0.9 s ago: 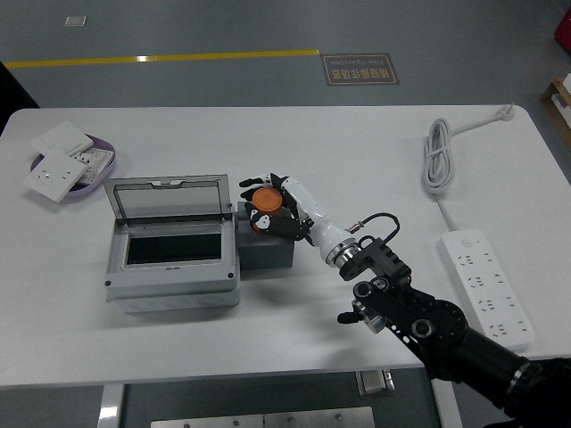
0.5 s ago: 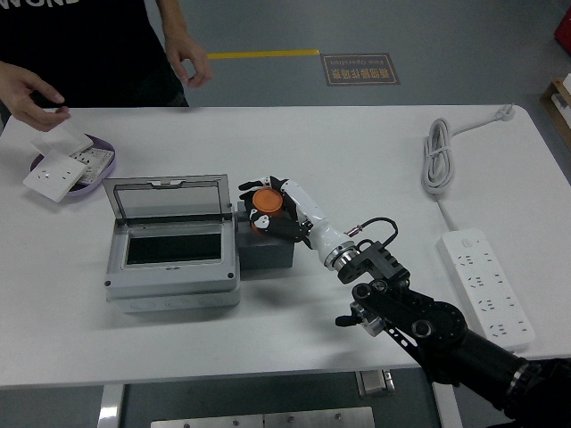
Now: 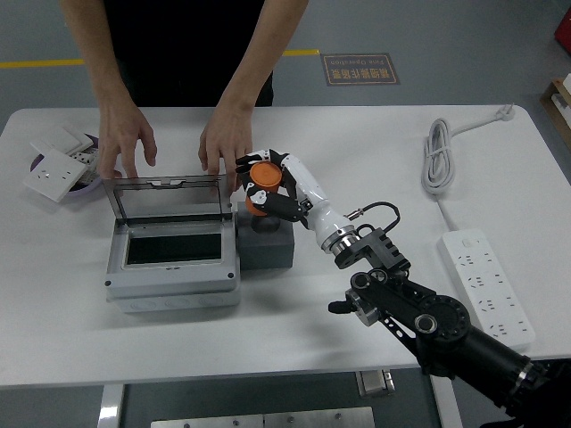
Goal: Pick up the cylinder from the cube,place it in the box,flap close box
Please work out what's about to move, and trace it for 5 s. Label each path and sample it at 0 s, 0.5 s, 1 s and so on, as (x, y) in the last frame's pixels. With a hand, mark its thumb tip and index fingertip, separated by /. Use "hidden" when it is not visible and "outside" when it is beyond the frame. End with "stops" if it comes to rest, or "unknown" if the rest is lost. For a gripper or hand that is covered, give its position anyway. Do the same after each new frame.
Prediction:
orange cylinder: (263, 188) (255, 183) (207, 222) (191, 241) (191, 241) (202, 245) (178, 254) stops
transparent box lid: (169, 199) (169, 199) (169, 199) (169, 199) (169, 199) (169, 199) (169, 199) (169, 199) (169, 199) (165, 215) (169, 239)
white and black robot hand: (243, 177)/(236, 162) (226, 176)/(217, 168) (172, 226)/(164, 215) (154, 250)/(146, 238) (153, 248)/(143, 239) (165, 259)/(150, 236) (149, 272)/(134, 232) (120, 182)/(110, 133) (171, 195)/(166, 156) (176, 238)/(163, 198) (175, 277)/(162, 243)
human hand on the left: (152, 163)/(133, 179) (145, 176)/(114, 210) (140, 179)/(113, 218) (139, 180)/(112, 221) (140, 180)/(112, 222) (140, 180)/(112, 222) (140, 180)/(112, 222) (140, 180)/(113, 223) (140, 180)/(112, 222) (139, 187)/(110, 223) (90, 120)/(78, 155)
human hand on the right: (204, 168)/(213, 177) (211, 173)/(226, 189) (215, 176)/(233, 206) (218, 177)/(235, 214) (220, 177)/(234, 213) (221, 177)/(235, 213) (221, 177)/(234, 215) (221, 177)/(234, 217) (219, 177)/(234, 217) (217, 175)/(236, 214) (210, 150)/(232, 172)

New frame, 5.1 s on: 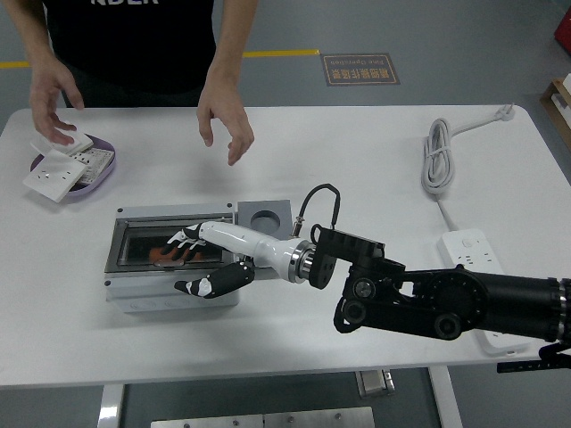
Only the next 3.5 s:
white and black robot hand: (175, 285)/(161, 252) (213, 191)/(199, 175) (285, 157)/(275, 139) (342, 161)/(336, 144) (359, 158)/(360, 136) (367, 152)/(375, 122) (371, 150)/(381, 119) (380, 152)/(392, 121)

